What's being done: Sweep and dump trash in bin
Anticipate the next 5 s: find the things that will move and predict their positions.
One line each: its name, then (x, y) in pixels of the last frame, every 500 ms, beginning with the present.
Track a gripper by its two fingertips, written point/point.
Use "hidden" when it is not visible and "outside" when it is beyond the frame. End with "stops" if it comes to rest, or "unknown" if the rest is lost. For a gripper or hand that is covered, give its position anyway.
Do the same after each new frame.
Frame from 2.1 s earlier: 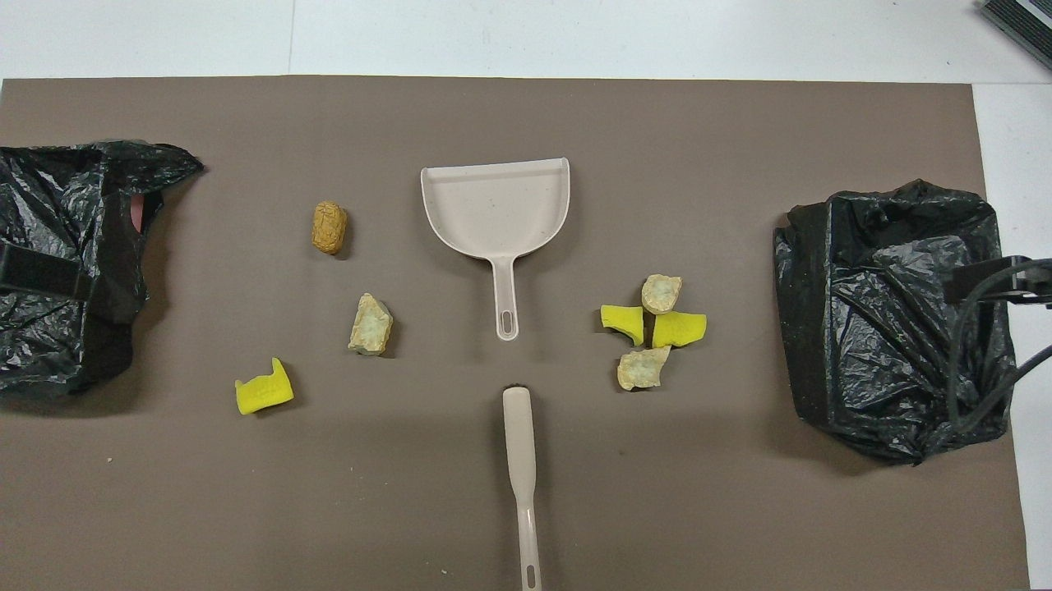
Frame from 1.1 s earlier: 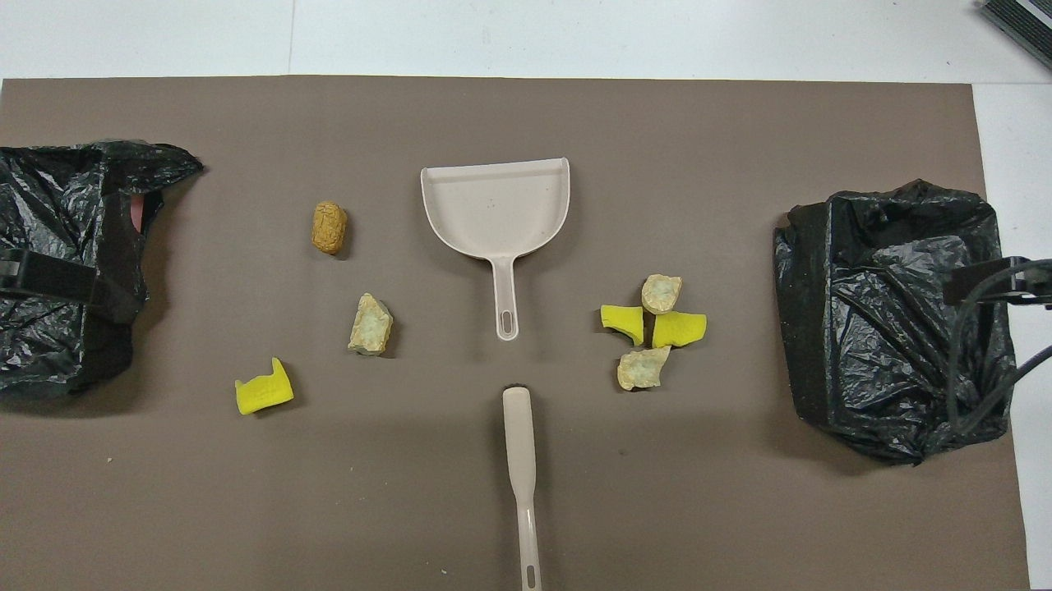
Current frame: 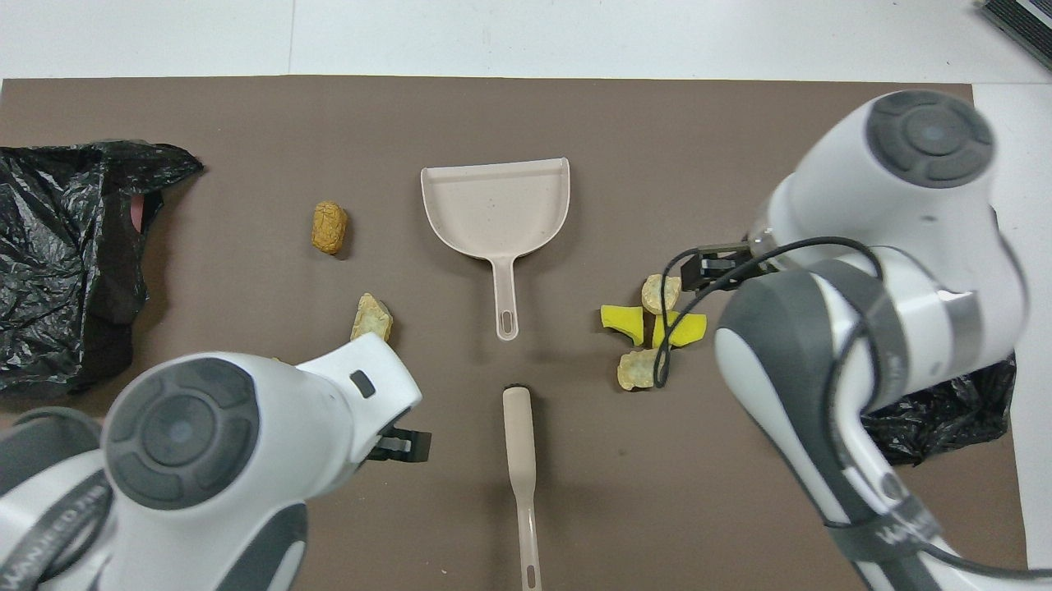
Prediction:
beige dustpan: (498, 220) (498, 220) (498, 220) (498, 220) (498, 220) (506, 215) (507, 215) (525, 264) (478, 331) (469, 351) (466, 362)
beige hand brush: (523, 484) (523, 484) (523, 484) (523, 484) (523, 481) (475, 454) (349, 365) (247, 272) (233, 237) (252, 260) (301, 307)
golden brown nugget: (329, 227) (329, 227) (329, 227) (329, 227) (329, 227) (329, 227) (329, 227) (329, 227) (329, 227) (338, 235) (377, 269)
robot's left gripper: (402, 440)/(322, 429) (504, 503)/(432, 495) (546, 518)/(481, 514) (551, 540)/(495, 533) (536, 532)/(506, 529) (481, 504)/(463, 500) (333, 409)/(314, 403) (224, 314)/(207, 305) (207, 278)/(194, 268) (223, 292)/(211, 282) (259, 347)/(248, 335)
robot's right gripper: (773, 286)/(697, 289) (645, 287)/(581, 284) (577, 291)/(516, 284) (542, 297)/(482, 293) (537, 295)/(486, 293) (524, 290)/(504, 290) (557, 273)/(538, 282) (622, 298)/(613, 317) (580, 341)/(573, 362) (565, 362)/(558, 383) (562, 376)/(555, 396)

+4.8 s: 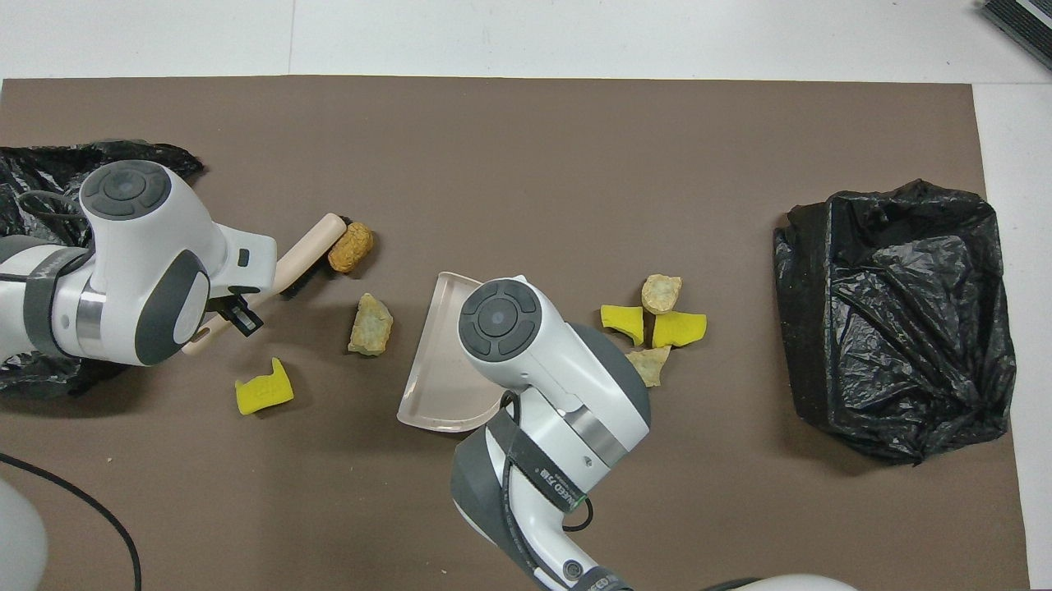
beige hand brush: (271, 279) (345, 348) (365, 369) (262, 379) (207, 430) (214, 443) (322, 407) (404, 409) (394, 416) (336, 389) (341, 406)
golden brown nugget: (350, 248) (415, 300) hidden hidden hidden hidden hidden hidden hidden hidden hidden
pale bread wedge: (370, 327) (397, 358) (440, 360) (449, 360) (445, 363) (445, 363) (446, 363) (450, 355) stops
notched yellow sponge piece: (265, 389) hidden hidden (265, 389) (265, 389) (270, 387) (353, 353) hidden (388, 364) (391, 366) (400, 367)
robot's left gripper: (243, 318)/(231, 307) (320, 393)/(308, 383) (372, 423)/(356, 416) (252, 427)/(232, 427) (216, 477)/(196, 482) (235, 482)/(215, 489) (340, 446)/(323, 450) (421, 454)/(403, 454) (413, 471)/(394, 470) (337, 429)/(318, 428) (342, 447)/(324, 445)

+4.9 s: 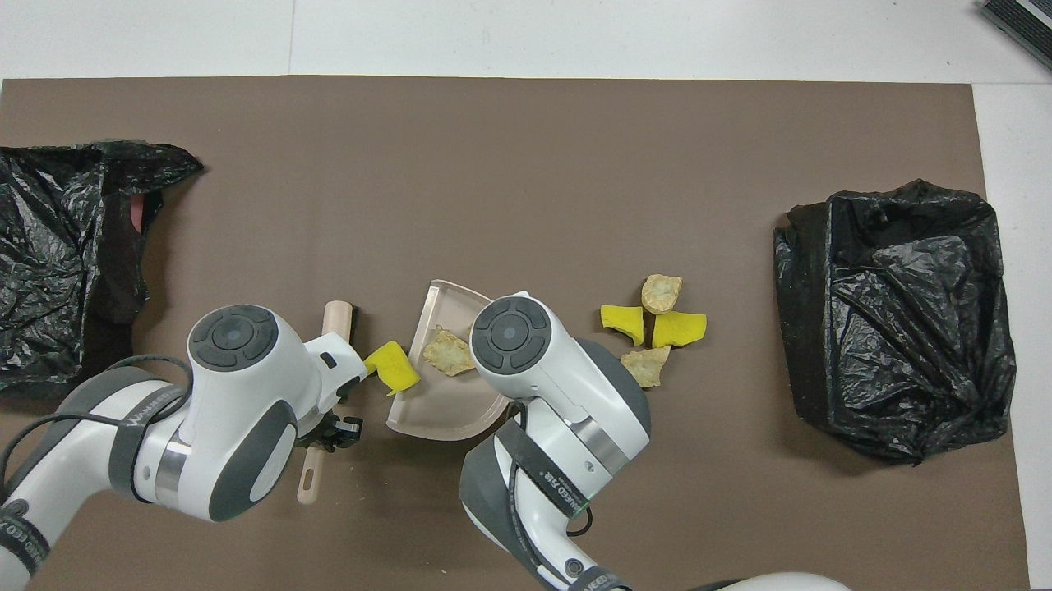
beige dustpan: (459, 368) (459, 368) (459, 368) (464, 365) (483, 351) (556, 321) (680, 285) (892, 286) (972, 303) (949, 312) (970, 324)
beige hand brush: (325, 399) (385, 425) (370, 435) (364, 454) (361, 460) (384, 474) (441, 515) (465, 552) stops
golden brown nugget: hidden (490, 338) (491, 337) (494, 334) (512, 321) (587, 292) (711, 257) (922, 256) (996, 265) (889, 276) (876, 267)
pale bread wedge: (449, 353) (452, 353) (451, 350) (455, 345) (472, 332) (542, 304) (663, 269) (869, 272) (946, 291) (874, 312) (880, 329)
notched yellow sponge piece: (391, 366) (425, 369) (420, 373) (418, 385) (432, 386) (500, 362) (616, 331) (838, 338) (937, 356) (916, 368) (901, 383)
robot's left gripper: (329, 441)/(311, 439) (381, 471)/(364, 467) (367, 480)/(348, 477) (354, 503)/(334, 500) (363, 510)/(343, 507) (381, 500)/(361, 503) (455, 575)/(437, 576) outside outside (503, 548)/(438, 552) (415, 389)/(346, 385)
robot's right gripper: (556, 384)/(550, 404) (558, 385)/(552, 405) (558, 385)/(552, 405) (563, 382)/(556, 401) (571, 374)/(565, 394) (643, 332)/(637, 353) (811, 315)/(805, 339) (1045, 309)/(1040, 333) outside outside outside

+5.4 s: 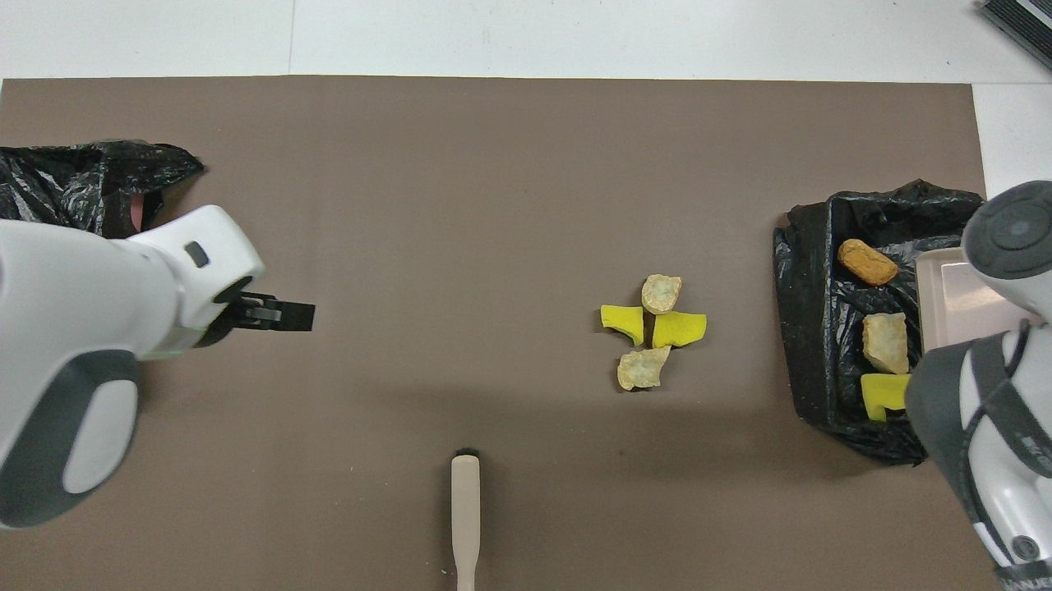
beige dustpan: (986, 333) (980, 353) (816, 297) (618, 275) (513, 271) (477, 270) stops
robot's left gripper: (295, 310)/(217, 300) (141, 293)/(44, 273) (109, 279)/(10, 257) (87, 277)/outside (61, 287)/outside (62, 287)/outside (63, 286)/outside (191, 284)/(101, 265) (366, 310)/(291, 294) (458, 341)/(393, 331) (481, 349)/(420, 342)
robot's right gripper: outside outside (910, 391)/(885, 407) (631, 370)/(606, 372) (500, 360)/(478, 359) (478, 359)/(457, 357) (484, 367)/(422, 365) (493, 475)/(423, 481) outside outside outside

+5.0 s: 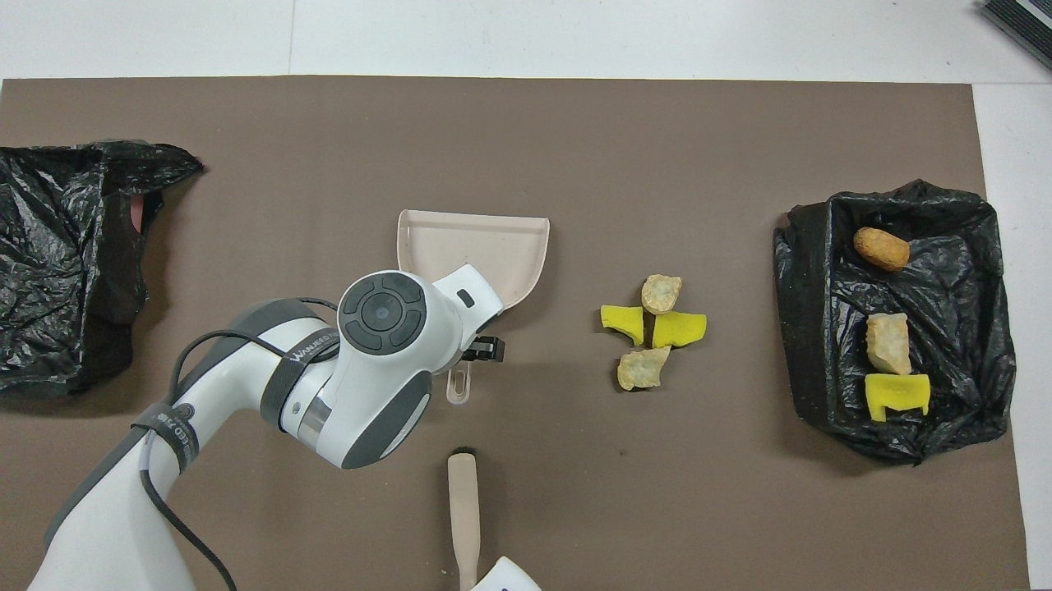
beige dustpan: (472, 274) (470, 269) (467, 260) (468, 291) (495, 320) (502, 335) (489, 337) (472, 335) (463, 335) (470, 346) (470, 352)
beige hand brush: (467, 550) (528, 529) (655, 467) (768, 363) (730, 360) (664, 383) (597, 395) (553, 393) (601, 397) (622, 415) (543, 427)
yellow sponge piece: (623, 322) (623, 322) (623, 322) (623, 322) (618, 321) (569, 340) (503, 363) (460, 367) (445, 366) (450, 374) (449, 376)
yellow sponge piece: (679, 328) (679, 328) (679, 328) (679, 328) (667, 330) (613, 346) (547, 364) (506, 370) (503, 357) (507, 365) (488, 377)
small round pastry piece: (661, 292) (661, 292) (661, 292) (661, 292) (653, 292) (605, 304) (537, 321) (485, 330) (471, 332) (478, 340) (478, 343)
croissant piece: (643, 368) (643, 368) (643, 368) (643, 368) (639, 371) (611, 385) (569, 397) (531, 400) (557, 389) (554, 377) (509, 407)
robot's left gripper: (481, 349)/(421, 342) (466, 352)/(444, 350) (434, 342)/(415, 333) (396, 345)/(385, 328) (405, 355)/(399, 335) (414, 370)/(409, 350) (405, 373)/(399, 353) (380, 355)/(378, 335) (367, 351)/(366, 331) (375, 361)/(374, 341) (375, 366)/(374, 345)
robot's right gripper: outside outside (679, 539)/(658, 542) (799, 409)/(779, 415) (762, 414)/(744, 418) (691, 435)/(674, 440) (609, 460)/(593, 464) (572, 458)/(554, 463) (638, 447)/(619, 453) (647, 476)/(630, 480) (550, 492)/(532, 494)

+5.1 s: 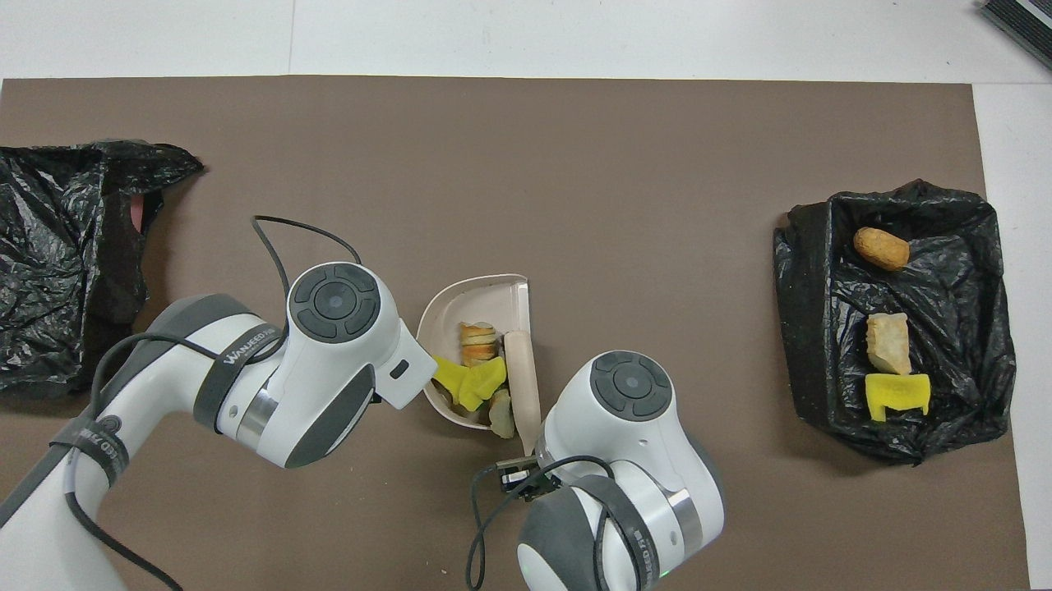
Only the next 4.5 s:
beige dustpan: (470, 353) (451, 347) (435, 351) (424, 359) (421, 372) (419, 378) (373, 362) (287, 337) (125, 297) (4, 272)
beige hand brush: (529, 428) (549, 424) (558, 423) (543, 425) (492, 434) (484, 447) (512, 449) (526, 457) (512, 482) (502, 498)
yellow sponge piece: (449, 376) (428, 372) (410, 372) (395, 374) (384, 376) (384, 349) (336, 330) (299, 315) hidden hidden
yellow sponge piece: (485, 379) (481, 368) (465, 372) (445, 379) (424, 388) (411, 383) (363, 366) (276, 342) (115, 308) (0, 284)
small round pastry piece: (478, 343) (459, 342) (443, 343) (430, 346) (418, 351) (419, 349) (376, 331) (290, 305) (121, 267) (0, 240)
croissant piece: (501, 412) (514, 400) (507, 397) (487, 402) (456, 413) (431, 421) (385, 405) (299, 381) (138, 346) (23, 320)
robot's left gripper: (374, 365)/(374, 345) (350, 359)/(350, 338) (332, 353)/(332, 333) (318, 359)/(319, 339) (316, 385)/(317, 364) (317, 386)/(318, 365) (295, 373)/(298, 352) (149, 345)/(150, 322) outside outside
robot's right gripper: (548, 492)/(530, 494) (585, 482)/(567, 488) (596, 479)/(578, 485) (583, 480)/(566, 485) (510, 500)/(493, 503) (503, 510)/(486, 513) (532, 515)/(515, 520) (527, 545)/(508, 545) (517, 577)/(498, 579) (514, 565)/(497, 566)

